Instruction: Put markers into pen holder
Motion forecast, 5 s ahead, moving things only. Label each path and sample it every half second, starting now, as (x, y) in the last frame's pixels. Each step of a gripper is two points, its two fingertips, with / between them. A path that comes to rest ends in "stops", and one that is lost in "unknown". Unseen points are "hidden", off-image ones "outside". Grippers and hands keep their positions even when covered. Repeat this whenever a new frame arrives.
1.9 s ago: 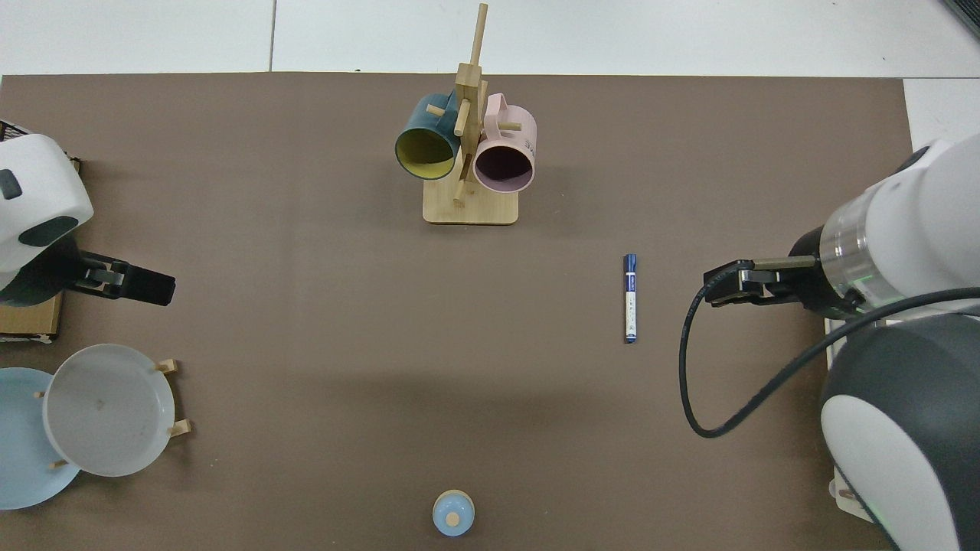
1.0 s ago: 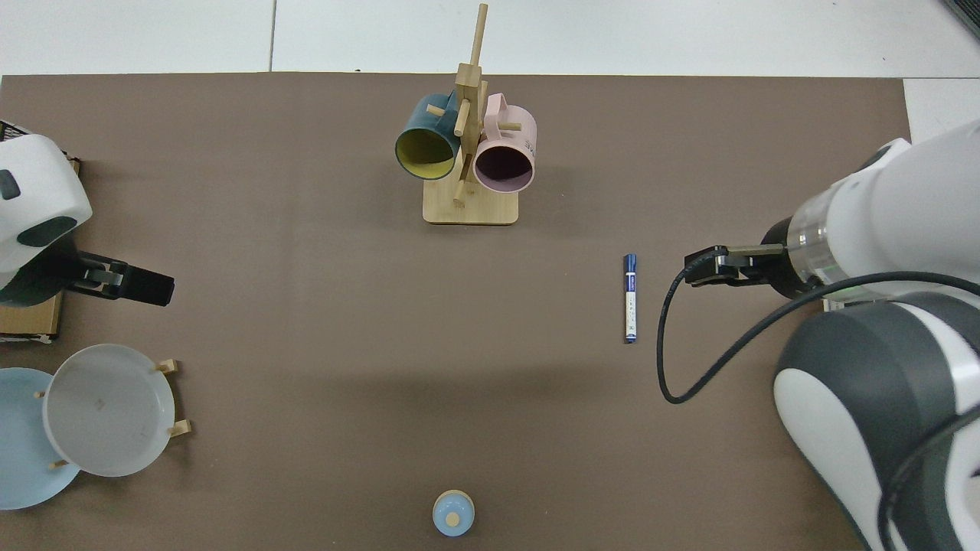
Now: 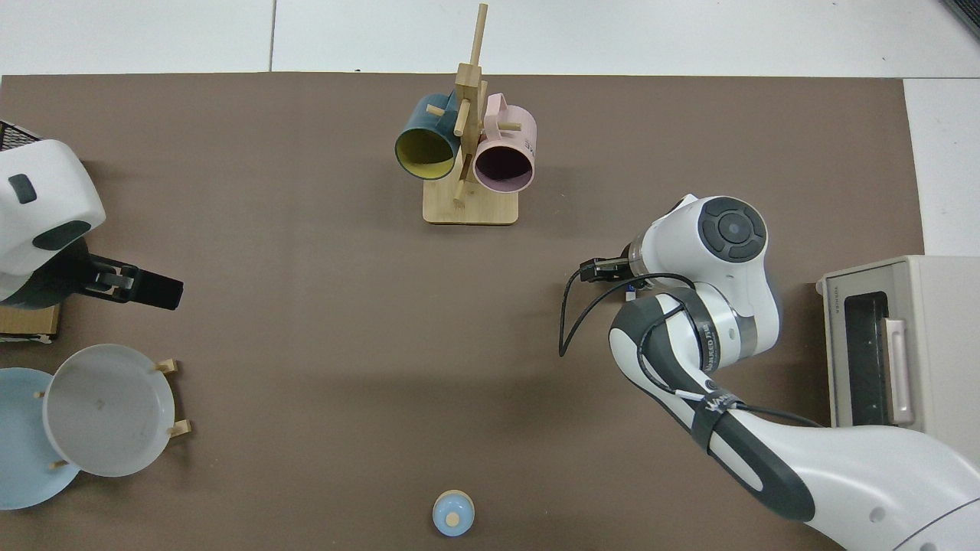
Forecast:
blue and white marker: (629, 298) (629, 298) (629, 298) (638, 298) (640, 290) (653, 283) (620, 305) (523, 329) (444, 330) (411, 328) hidden
robot's left gripper: (175, 297)/(92, 280) (179, 298)/(97, 280) (182, 299)/(101, 281) (182, 299)/(101, 281) (181, 299)/(99, 280) (194, 301)/(113, 280) (195, 297)/(119, 265) (203, 305)/(157, 239) (300, 335)/(279, 261) (367, 349)/(348, 282) (394, 362)/(377, 308)
robot's right gripper: (643, 275)/(592, 277) (654, 274)/(607, 275) (658, 286)/(616, 286) (648, 289)/(631, 289) (644, 280)/(635, 280) (669, 267)/(658, 266) (635, 292)/(623, 287) (530, 338)/(522, 328) (447, 338)/(442, 326) (419, 333)/(415, 321) (422, 328)/(418, 316)

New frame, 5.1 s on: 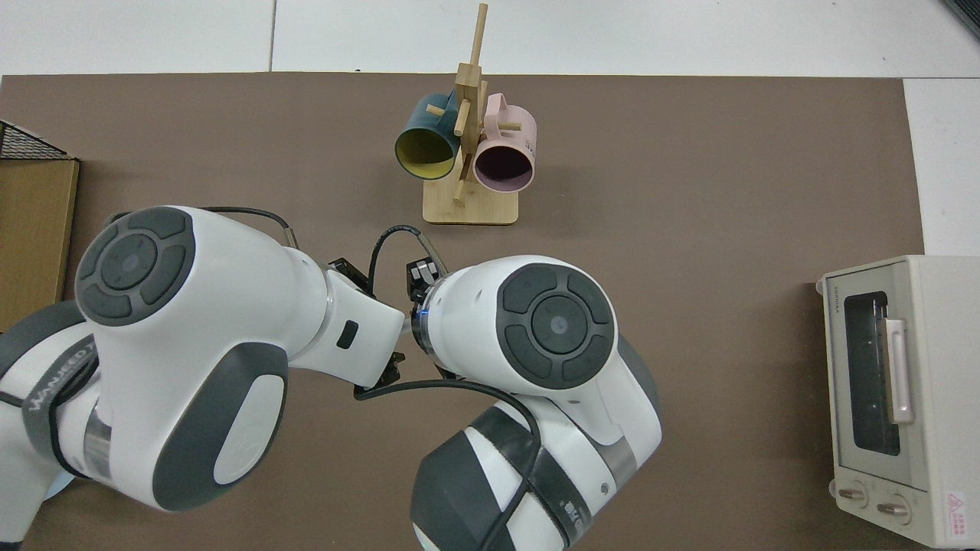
blue and white marker: hidden hidden (374, 306) (297, 292) (159, 267) (26, 254) hidden hidden hidden hidden hidden
robot's left gripper: (398, 358)/(383, 314) (400, 334)/(395, 323) (395, 330)/(390, 318) (307, 302)/(300, 292) (147, 283)/(140, 272) outside outside outside outside outside outside
robot's right gripper: (422, 328)/(418, 315) (424, 323)/(420, 311) (442, 317)/(434, 295) (560, 302)/(518, 243) (663, 267)/(598, 234) (730, 257)/(656, 246) (792, 268)/(711, 265) (837, 309)/(750, 304) (836, 329)/(751, 324) (825, 321)/(743, 313) (806, 308)/(728, 299)

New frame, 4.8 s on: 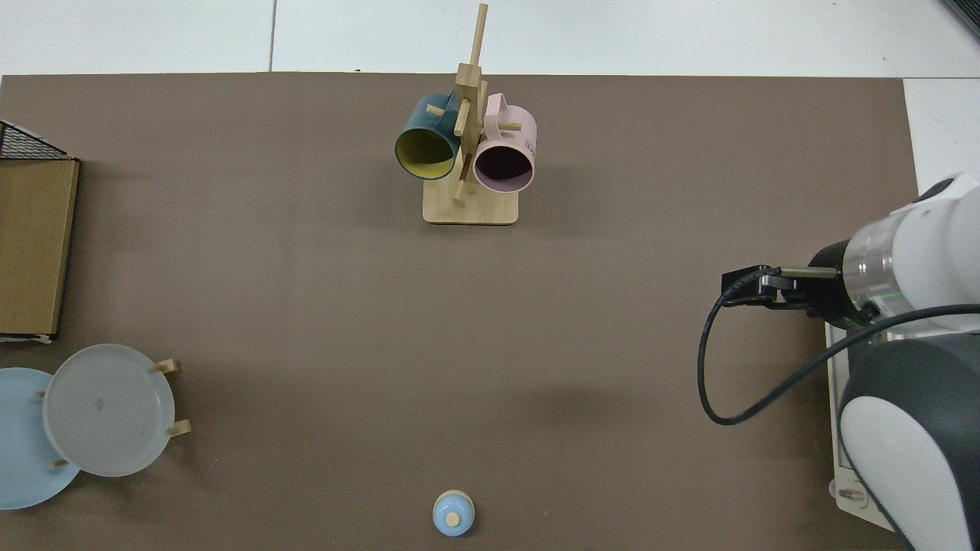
robot's right gripper: (807, 308)/(729, 299) (803, 301)/(725, 293) (803, 300)/(725, 291) (806, 299)/(728, 290) (806, 299)/(728, 290) (806, 299)/(728, 290) (800, 300)/(722, 292) (789, 302)/(710, 295) (791, 302)/(711, 297) (798, 305)/(717, 301) (810, 332)/(727, 328)

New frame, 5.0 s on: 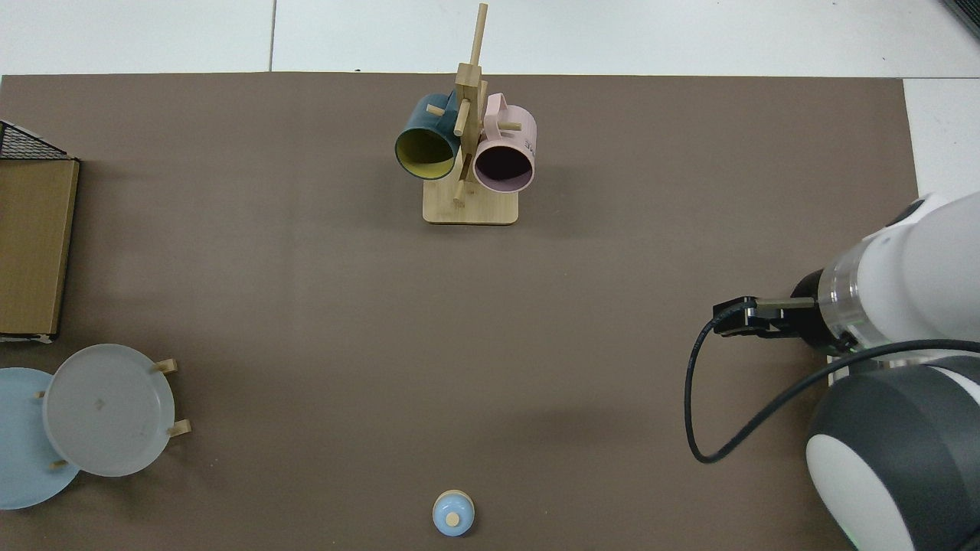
robot's left gripper: outside outside outside outside outside (122, 290)/(43, 251) (151, 285)/(65, 265) (134, 284)/(48, 266) (145, 280)/(65, 265) (143, 269)/(60, 252) (141, 270)/(59, 248)

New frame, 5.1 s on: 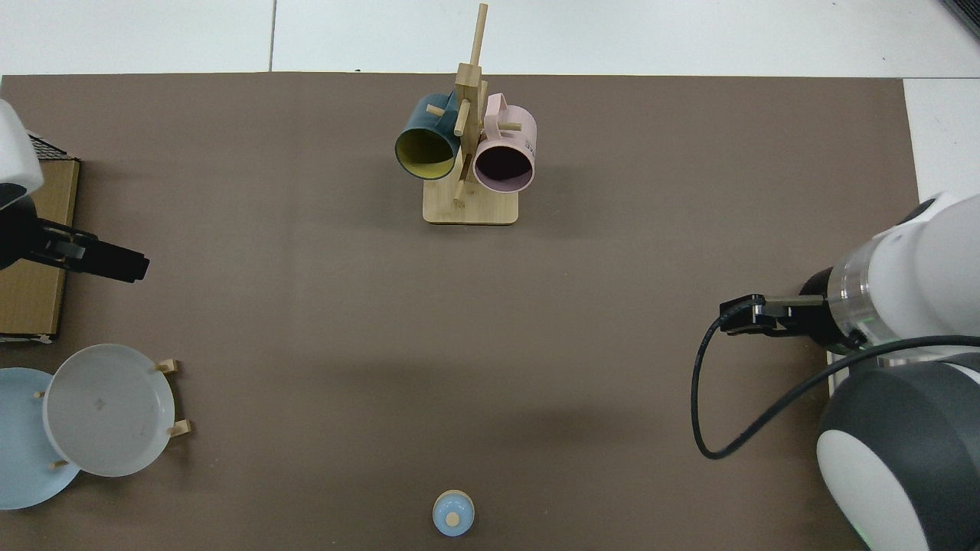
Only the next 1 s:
robot's right gripper: (816, 332)/(733, 328) (797, 304)/(713, 302) (805, 269)/(720, 269)

